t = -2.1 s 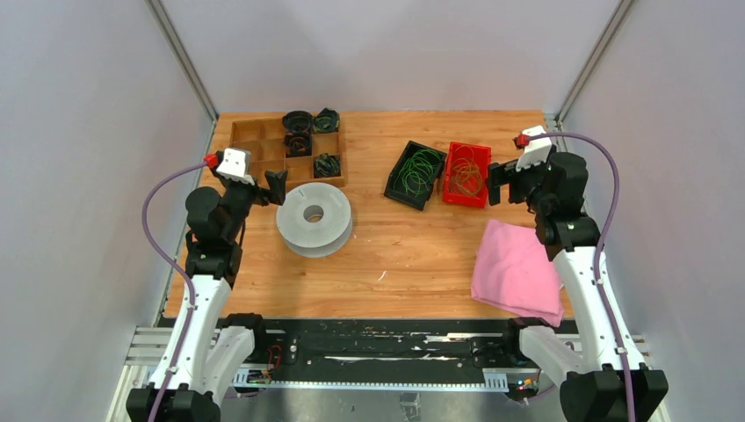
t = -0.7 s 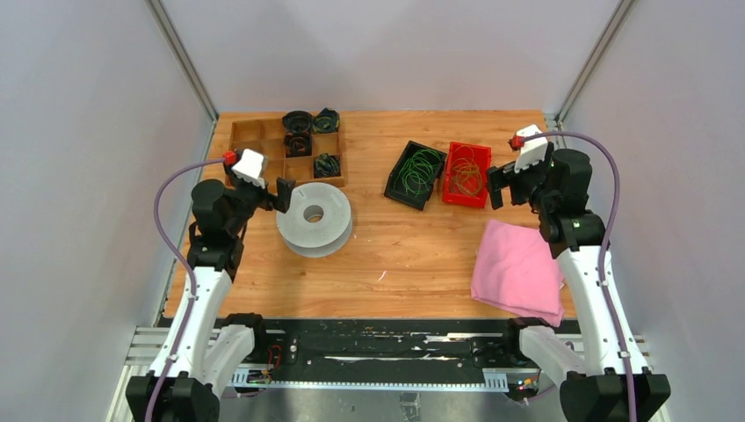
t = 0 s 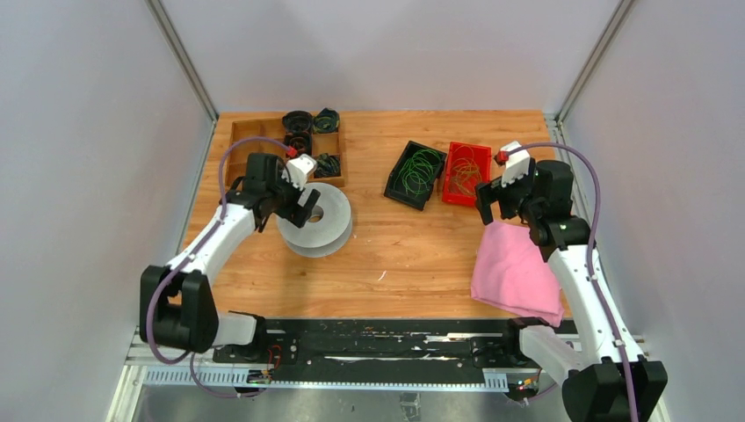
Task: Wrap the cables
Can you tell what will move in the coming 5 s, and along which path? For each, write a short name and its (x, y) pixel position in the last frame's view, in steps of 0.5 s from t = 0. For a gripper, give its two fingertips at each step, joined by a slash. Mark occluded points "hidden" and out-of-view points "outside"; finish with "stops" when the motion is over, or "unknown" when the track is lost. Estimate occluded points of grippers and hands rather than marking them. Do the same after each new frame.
grey spool: (314, 219) (314, 219) (318, 223) (342, 242) (378, 256) stops
black bin of green cables: (414, 175) (414, 175) (414, 175) (414, 175) (414, 175) (414, 175) (414, 175) (414, 174) (410, 171) (405, 166) (401, 162)
robot's left gripper: (286, 197)/(311, 214) (281, 196)/(307, 211) (285, 201)/(310, 215) (322, 216)/(340, 234) (359, 226)/(375, 245) (361, 225)/(379, 250) (371, 164)/(391, 182) (385, 157)/(403, 166) (388, 166)/(394, 169) (384, 163)/(386, 163) (380, 165)/(388, 165)
robot's right gripper: (476, 202)/(508, 186) (475, 203)/(507, 186) (475, 204)/(506, 187) (473, 206)/(504, 189) (471, 208)/(501, 192) (466, 203)/(493, 189) stops

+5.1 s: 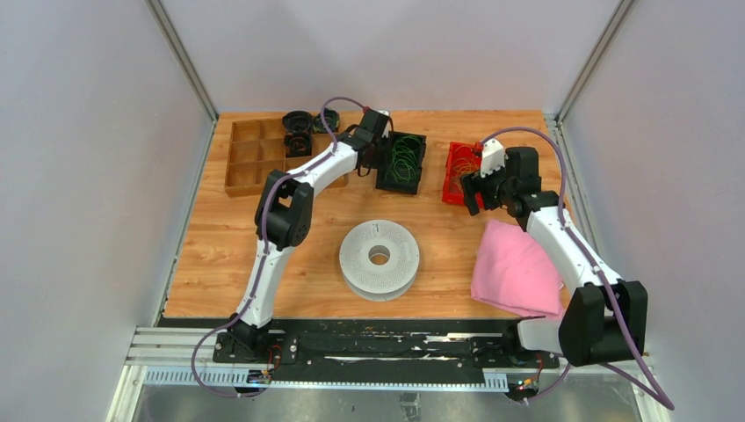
thin green cable: (467, 176) (467, 176) (467, 176) (467, 176) (467, 177) (471, 159) (481, 112) (472, 157) (457, 219) (456, 239) (459, 242)
robot's left gripper: (380, 166)/(389, 166) (370, 163)/(387, 164) (344, 164)/(366, 177) (342, 201)/(358, 226) (347, 199)/(361, 227) (339, 190)/(356, 218) (337, 193)/(354, 221) (338, 193)/(355, 221) (338, 200)/(353, 228) stops
robot's right gripper: (464, 200)/(490, 188) (465, 197)/(490, 185) (465, 192)/(483, 177) (462, 190)/(474, 177) (462, 192)/(469, 184) (469, 164)/(470, 163) (519, 76)/(520, 76) (502, 116)/(503, 116) (469, 211)/(470, 210) (470, 244)/(474, 239) (473, 230)/(485, 218)

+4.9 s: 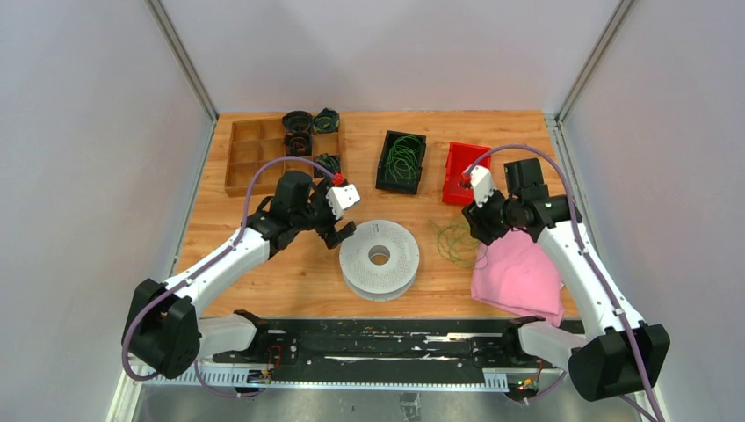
robot's right gripper: (472, 234)/(484, 221) (484, 222)/(495, 217) (472, 235)/(483, 230) (470, 235)/(477, 232) (473, 234)/(479, 231) (477, 237)/(479, 235) (476, 236)/(476, 236) (477, 234)/(484, 227) (479, 233)/(481, 232) (482, 221)/(482, 221) (491, 221)/(492, 221)

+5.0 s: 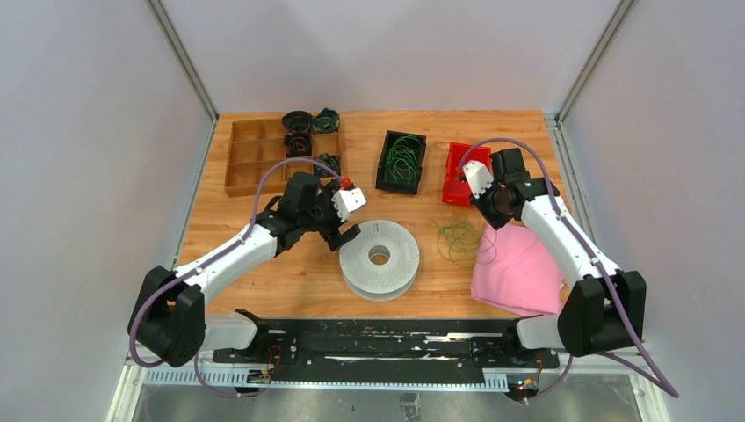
thin green cable: (463, 241) (463, 241) (463, 241) (461, 234) (456, 216) (453, 221) (453, 230) (452, 234) (447, 232) (442, 227) (440, 228)
robot's left gripper: (343, 207)/(356, 237) (343, 207)/(356, 236) (343, 207)/(356, 236) (342, 207)/(355, 236) (344, 187)/(358, 218) (391, 165)/(400, 198) (418, 187)/(422, 215) (432, 206)/(433, 216) (437, 210)/(437, 210) (426, 182)/(426, 182) (427, 179)/(427, 179)
robot's right gripper: (490, 221)/(490, 221) (480, 225)/(490, 216) (467, 230)/(474, 224) (469, 217)/(470, 217) (484, 131)/(485, 130) (455, 162)/(456, 162) (444, 205)/(444, 204) (440, 211)/(440, 210) (443, 205)/(445, 202) (444, 187)/(457, 173) (424, 200)/(434, 185)

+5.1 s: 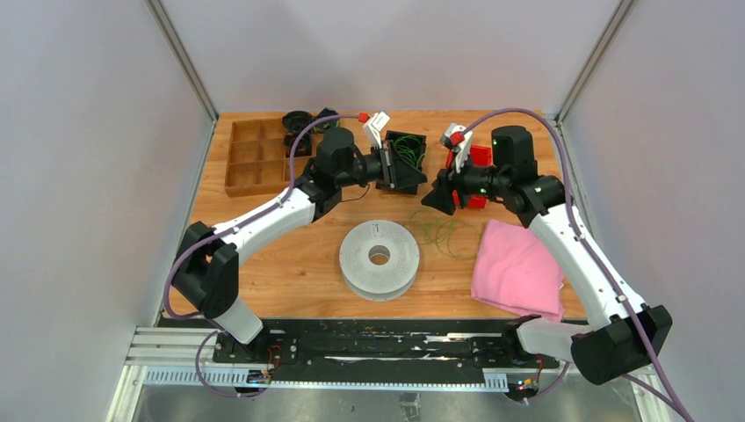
robot's left gripper: (427, 179)/(427, 179) (427, 179)/(427, 179) (424, 179)/(428, 179) (413, 173)/(422, 180) (425, 187)/(430, 192) (420, 186)/(420, 186) (403, 183)/(403, 183) (391, 175)/(398, 175) (366, 185)/(380, 201) (377, 250)/(371, 284) (381, 266)/(370, 299)
robot's right gripper: (422, 200)/(431, 186) (419, 191)/(422, 187) (421, 199)/(421, 198) (424, 212)/(424, 211) (423, 224)/(423, 224) (428, 220)/(428, 219) (431, 214)/(431, 213) (431, 219)/(431, 219) (436, 223)/(436, 223) (442, 220)/(442, 219) (447, 222)/(448, 221)

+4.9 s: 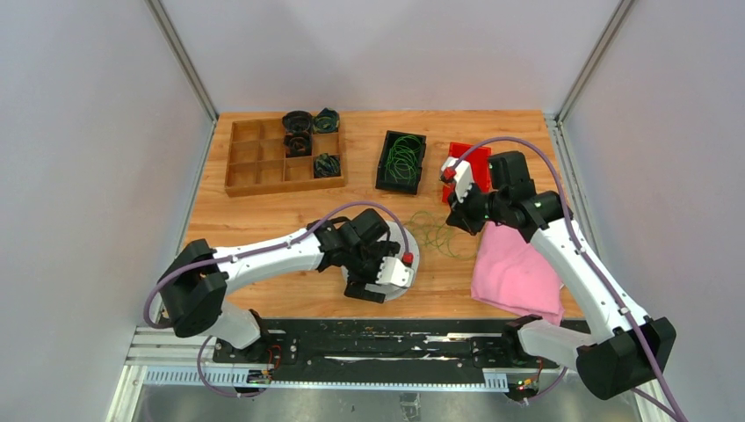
grey spool: (380, 259) (381, 262) (378, 250) (382, 240) (381, 236) (379, 234) (377, 232) stops
robot's left gripper: (381, 265)/(371, 298) (379, 271)/(372, 298) (378, 255)/(376, 281) (378, 235)/(383, 247) (374, 229)/(380, 230) (371, 225)/(376, 219) (372, 226)/(376, 219) (371, 227)/(377, 221) (367, 226)/(375, 222) (366, 227)/(375, 223) (363, 222)/(375, 224)
robot's right gripper: (447, 221)/(448, 221) (447, 222)/(447, 222) (447, 212)/(447, 211) (451, 202)/(451, 201) (451, 204)/(451, 204) (448, 204)/(449, 203) (448, 205)/(448, 204) (446, 205)/(447, 205) (446, 206)/(446, 205) (445, 207)/(445, 206) (438, 211)/(438, 210)

